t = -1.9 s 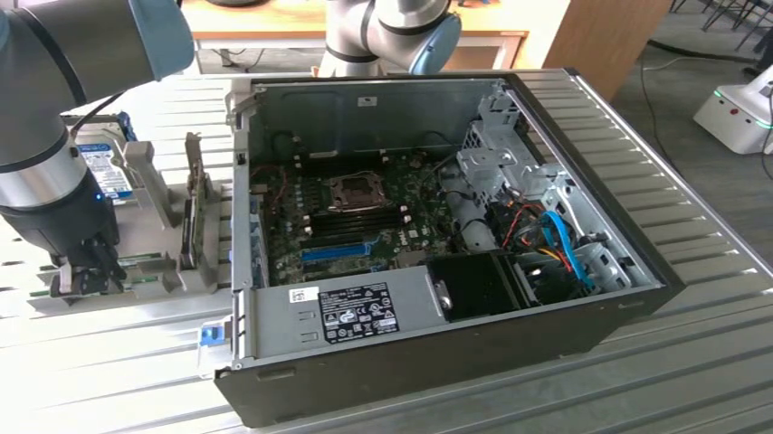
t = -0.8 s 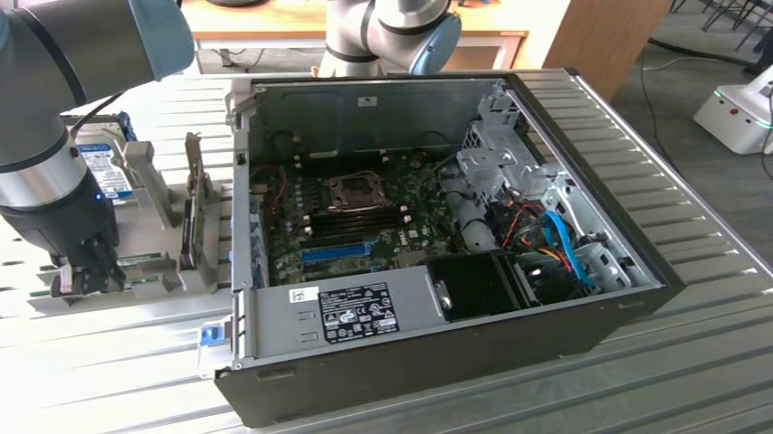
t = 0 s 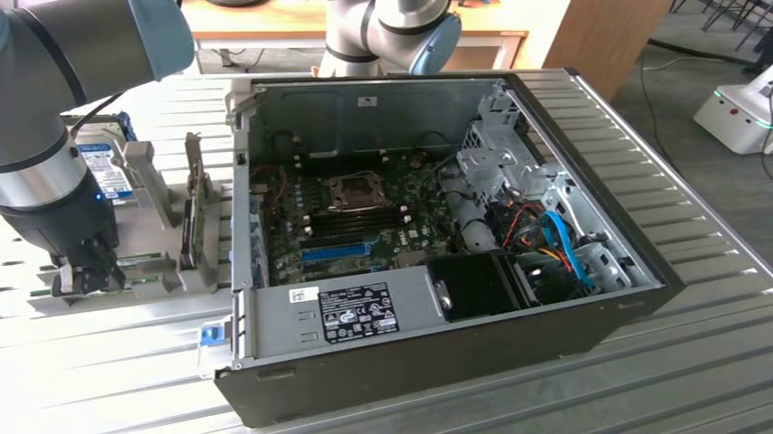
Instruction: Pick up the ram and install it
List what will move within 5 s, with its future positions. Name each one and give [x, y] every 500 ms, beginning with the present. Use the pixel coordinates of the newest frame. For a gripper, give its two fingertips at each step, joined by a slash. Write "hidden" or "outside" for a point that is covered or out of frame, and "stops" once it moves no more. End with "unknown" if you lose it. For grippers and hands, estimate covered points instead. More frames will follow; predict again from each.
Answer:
green RAM stick: [94, 288] [94, 288] [94, 288] [93, 287] [92, 285] [90, 283] [88, 281] [85, 277] [82, 274] [79, 270] [75, 266]
black robot gripper: [111, 288]/[112, 285] [111, 288]/[112, 285] [111, 288]/[112, 284] [110, 287]/[111, 283] [108, 285]/[109, 282] [106, 283]/[107, 279] [104, 280]/[105, 276] [101, 276]/[102, 272] [98, 272]/[99, 269] [95, 269]/[96, 265] [91, 265]/[93, 261]

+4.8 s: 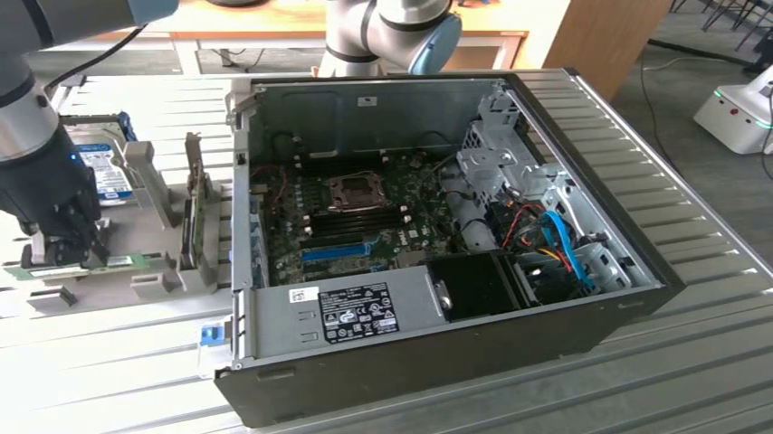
green RAM stick: [77, 268] [72, 263] [67, 259] [63, 254] [59, 250] [57, 247] [54, 245] [51, 240] [48, 236] [46, 232] [43, 228]
black robot gripper: [93, 266]/[94, 263] [89, 262]/[90, 258] [85, 257]/[86, 254] [81, 253]/[82, 250] [78, 250]/[80, 246] [76, 247]/[77, 243] [74, 244]/[75, 240] [71, 240]/[72, 236] [68, 235]/[69, 232] [65, 231]/[66, 228] [62, 227]/[63, 224]

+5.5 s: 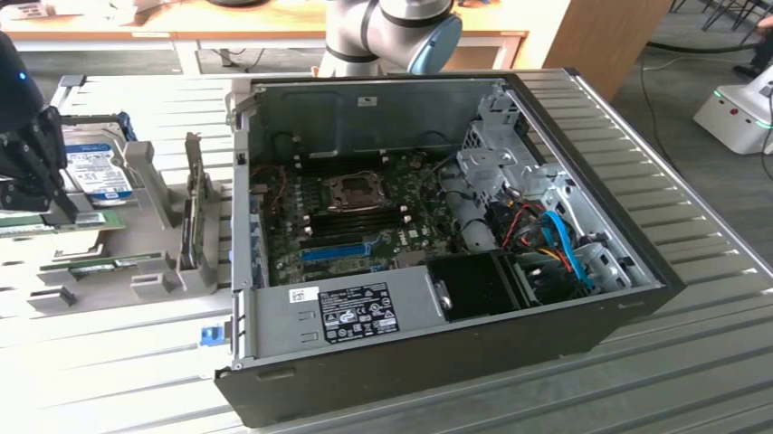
green RAM stick: [41, 224] [37, 219] [33, 215] [29, 210] [25, 205] [22, 201] [19, 197] [16, 192] [13, 188] [9, 184] [6, 180]
black robot gripper: [59, 223]/[60, 219] [55, 219]/[57, 215] [52, 214]/[53, 211] [48, 210]/[49, 206] [44, 205]/[45, 202] [41, 201]/[42, 197] [38, 197]/[39, 193] [35, 192]/[36, 189] [31, 188]/[32, 184] [27, 182]/[28, 178] [24, 177]/[25, 174]

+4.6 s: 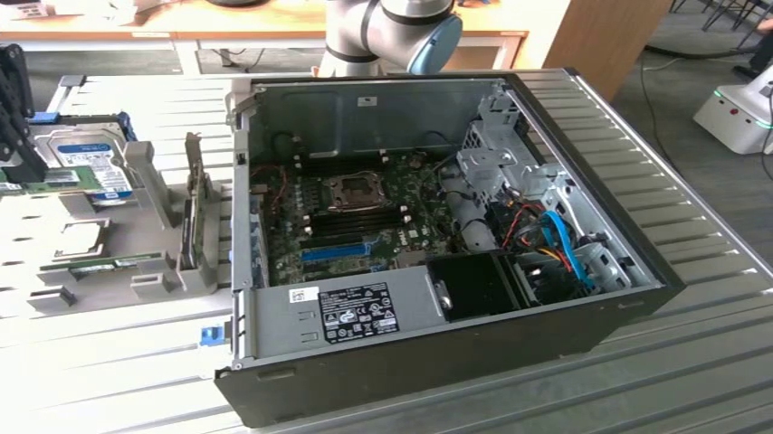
green RAM stick: [8, 183] [5, 179] [5, 176] [7, 175] [10, 174] [12, 174] [25, 173] [37, 172] [50, 171] [63, 170] [79, 169]
black robot gripper: [27, 181]/[28, 177] [24, 176]/[25, 173] [23, 173]/[24, 170] [26, 173]/[27, 169] [29, 172]/[31, 168] [33, 171]/[34, 168] [47, 170]/[48, 166] [61, 169]/[62, 165] [75, 168]/[76, 164] [89, 167]/[90, 163] [104, 166]/[105, 162]

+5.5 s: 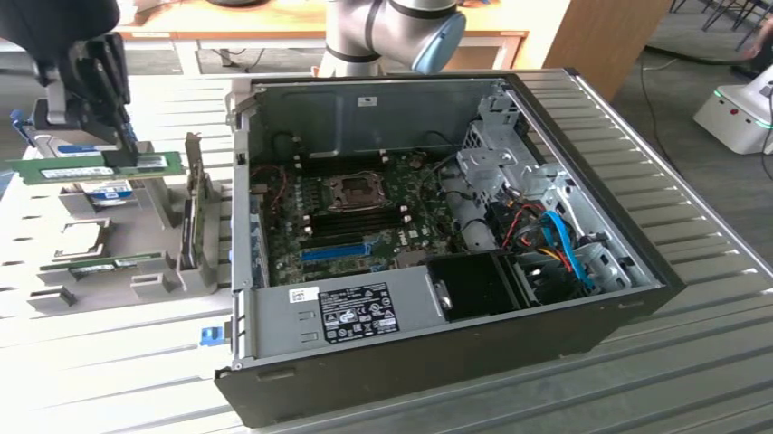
green RAM stick: [97, 168] [110, 167] [124, 166] [138, 165] [151, 164] [165, 162] [178, 161] [192, 159] [203, 158] [214, 156] [225, 154]
black robot gripper: [121, 165]/[122, 162] [134, 164]/[135, 161] [148, 163]/[149, 160] [161, 162]/[162, 159] [175, 161]/[176, 157] [189, 159]/[190, 156] [203, 157]/[204, 154] [217, 156]/[218, 152] [227, 155]/[229, 151] [237, 154]/[238, 150] [246, 153]/[248, 149]

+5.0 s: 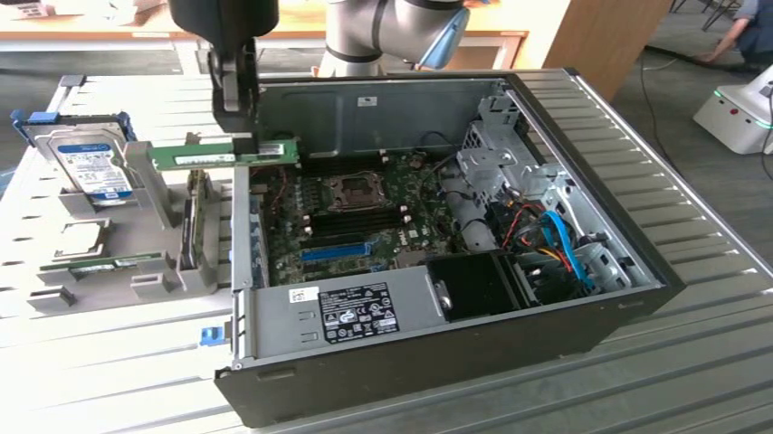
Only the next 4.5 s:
green RAM stick: [225, 154] [236, 154] [245, 153] [259, 151] [273, 150] [286, 149] [299, 148] [312, 147] [325, 146] [339, 146]
black robot gripper: [246, 153]/[248, 149] [258, 152]/[258, 148] [267, 151]/[267, 147] [281, 150]/[281, 146] [295, 149]/[295, 145] [309, 147]/[309, 143] [322, 146]/[322, 143] [335, 146]/[335, 142] [348, 145]/[348, 141] [362, 144]/[362, 140]

